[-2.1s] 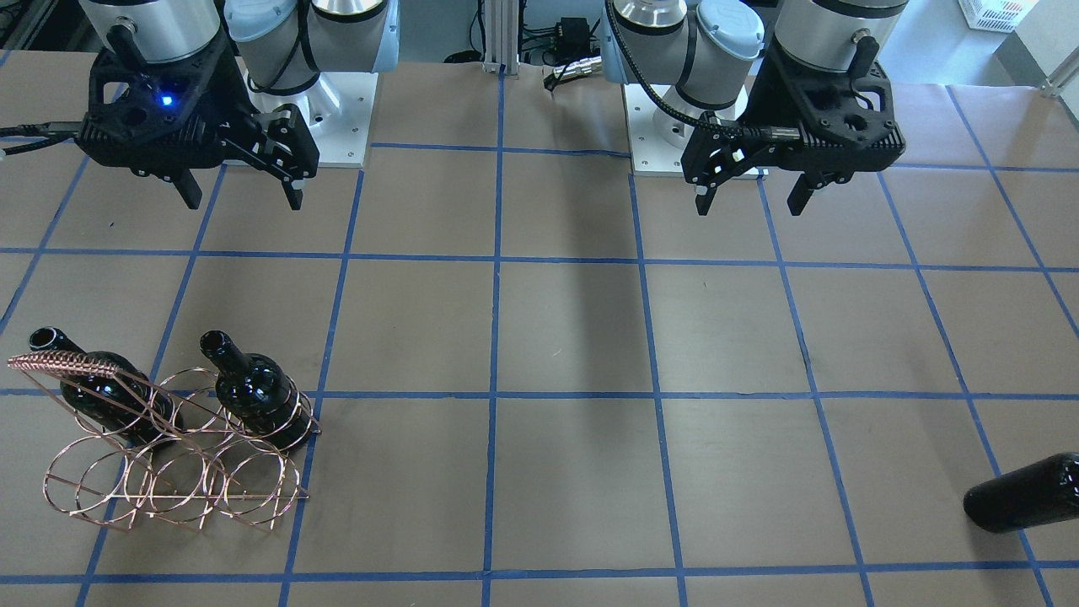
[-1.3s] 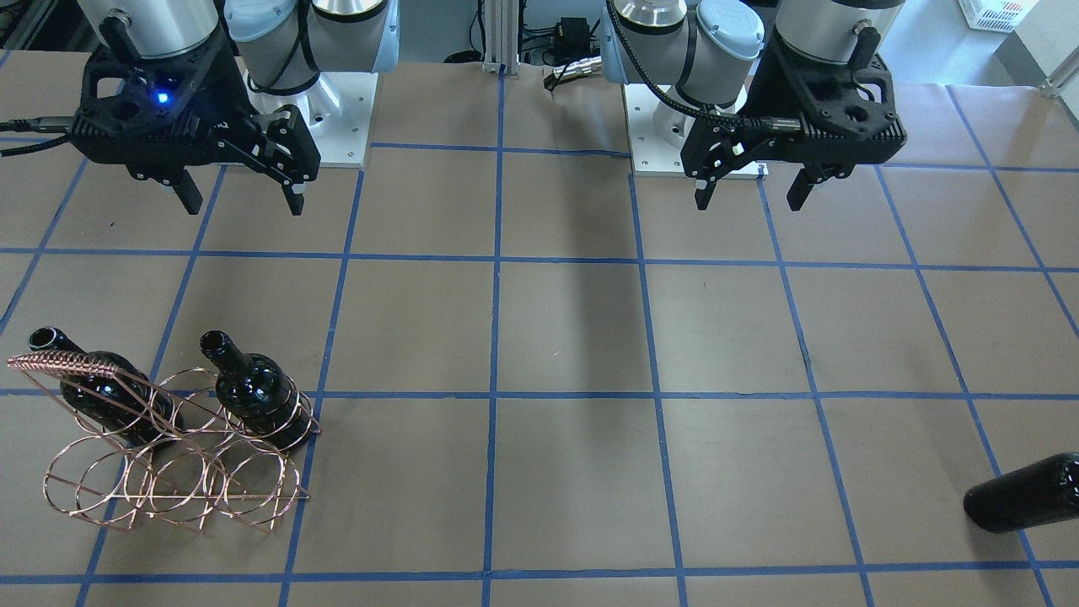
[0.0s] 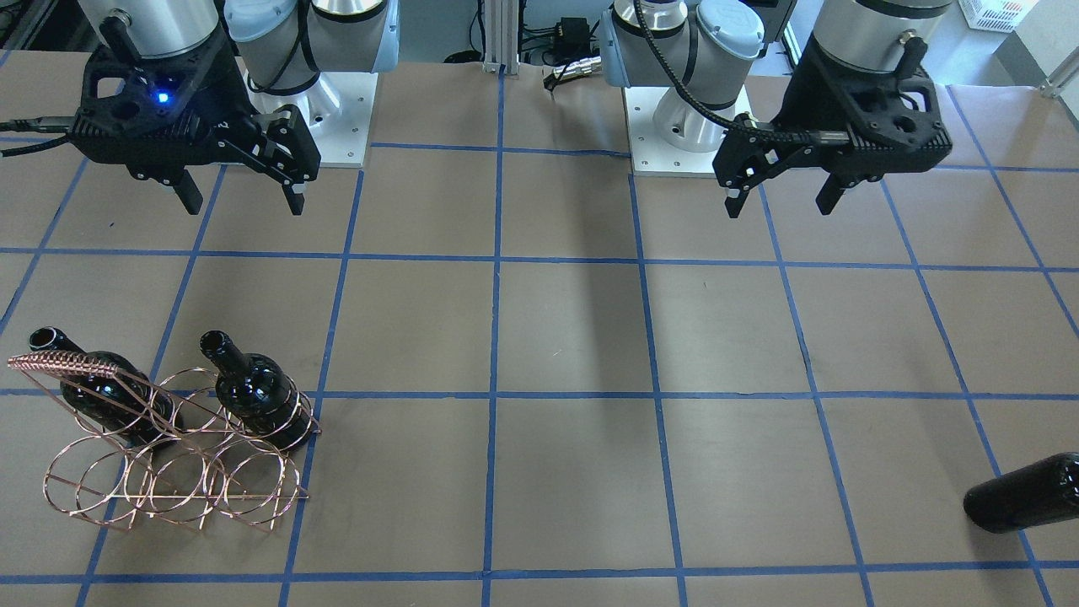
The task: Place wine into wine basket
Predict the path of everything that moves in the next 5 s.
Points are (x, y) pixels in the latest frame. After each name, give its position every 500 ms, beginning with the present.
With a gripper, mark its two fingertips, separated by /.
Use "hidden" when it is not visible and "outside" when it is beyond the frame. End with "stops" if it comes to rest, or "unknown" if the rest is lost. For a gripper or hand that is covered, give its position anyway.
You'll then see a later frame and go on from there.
robot's left gripper: (817, 202)/(732, 208) (964, 216)/(882, 233) outside/(1027, 271) outside outside outside outside/(1075, 451) outside/(1077, 459) outside outside outside

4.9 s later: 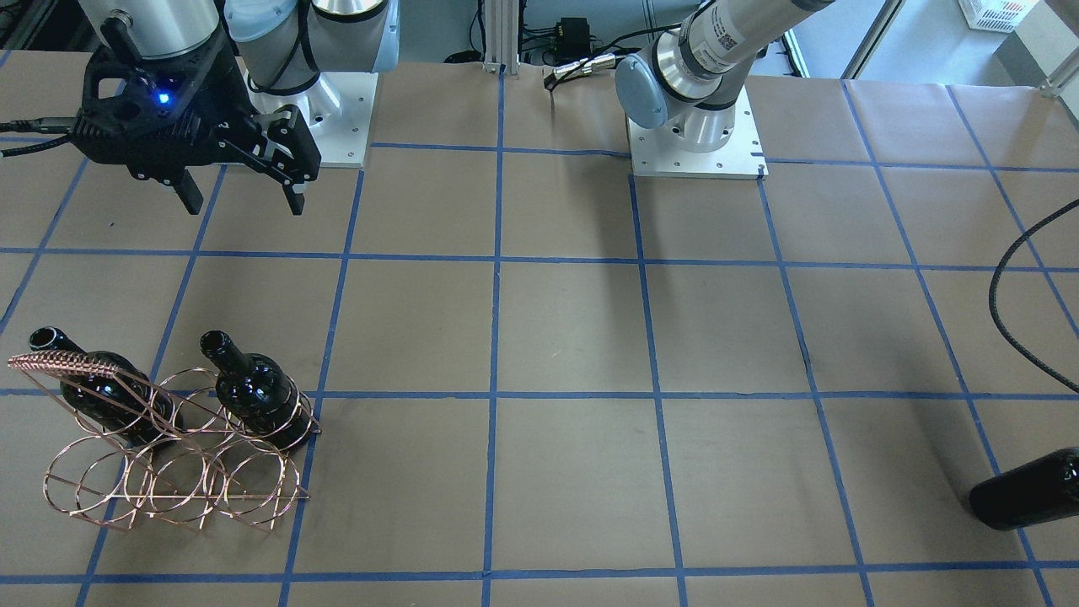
dark wine bottle: (1049, 486) (984, 468) (862, 433) (733, 396) (614, 362) (603, 357) (596, 353) (593, 350) stops
robot's left gripper: outside (1066, 448)/(1039, 449) (914, 414)/(888, 417) (743, 365)/(717, 366) (651, 340)/(625, 339) (631, 335)/(606, 333) (627, 333)/(603, 332) (623, 331)/(598, 330) (635, 326)/(586, 323) (656, 291)/(585, 288) (708, 264)/(626, 263)

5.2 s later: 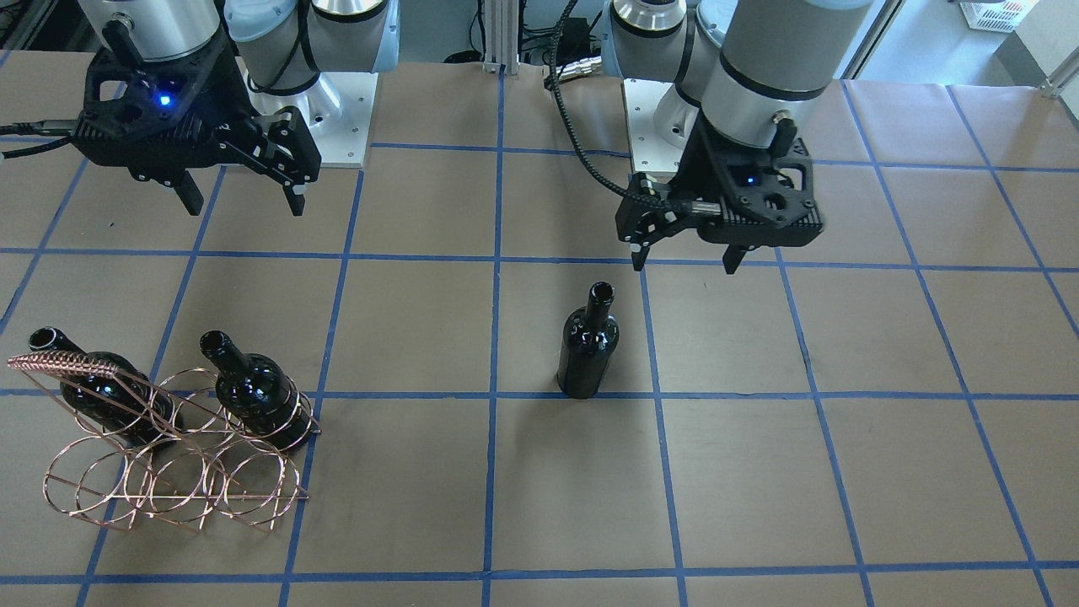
dark wine bottle: (588, 346) (588, 346) (588, 346) (588, 346) (588, 346) (588, 346) (588, 346) (588, 346) (555, 333) (522, 321) (489, 309)
robot's left gripper: (739, 256)/(655, 257) (798, 222)/(712, 223) (852, 215)/(767, 222) (909, 207)/(822, 215) (918, 204)/(830, 211) (922, 204)/(834, 211) (931, 202)/(841, 210) (925, 203)/(836, 211) (923, 204)/(834, 212) (914, 202)/(826, 209) (910, 199)/(822, 207)
robot's right gripper: (313, 213)/(226, 213) (350, 216)/(264, 218) (457, 246)/(374, 242) (552, 270)/(475, 260) (629, 271)/(555, 260) (642, 286)/(574, 277) (638, 293)/(571, 285) (627, 296)/(574, 289) (619, 301)/(595, 298) (617, 301)/(593, 298) (529, 266)/(502, 263)

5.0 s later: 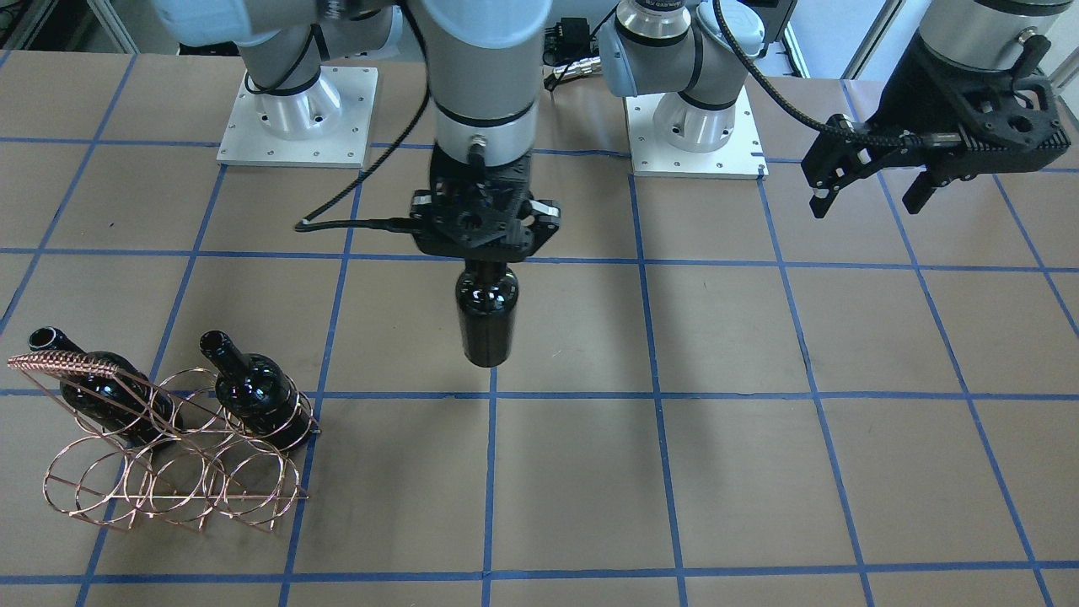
dark wine bottle: (487, 309) (348, 290) (246, 299) (144, 308) (142, 329) (148, 352) (154, 374) (164, 385) (174, 391) stops
robot's left gripper: (907, 200)/(819, 207) (811, 202)/(727, 207) (750, 192)/(668, 197) (761, 200)/(678, 202) (762, 199)/(679, 200) (758, 196)/(676, 197) (762, 197)/(681, 198) stops
robot's right gripper: (519, 264)/(492, 261) (360, 239)/(330, 239) (204, 239)/(173, 240) (148, 256)/(115, 255) (151, 312)/(119, 312) (148, 328)/(117, 328) (152, 335)/(122, 335) (166, 347)/(138, 347) (184, 354)/(157, 354) (200, 356)/(174, 356) (203, 352)/(158, 352)

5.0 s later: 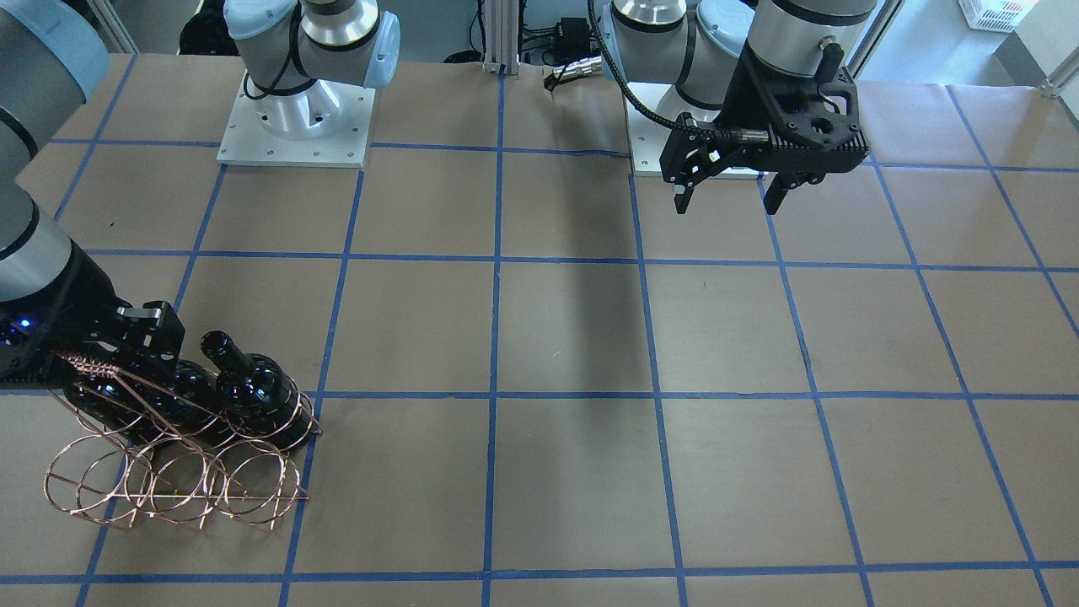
robot's right gripper: (203, 349)/(153, 350) (197, 281)/(112, 281) (204, 219)/(116, 219) (272, 211)/(184, 210) (333, 204)/(243, 207) (337, 194)/(249, 196) (340, 183)/(254, 182) stops

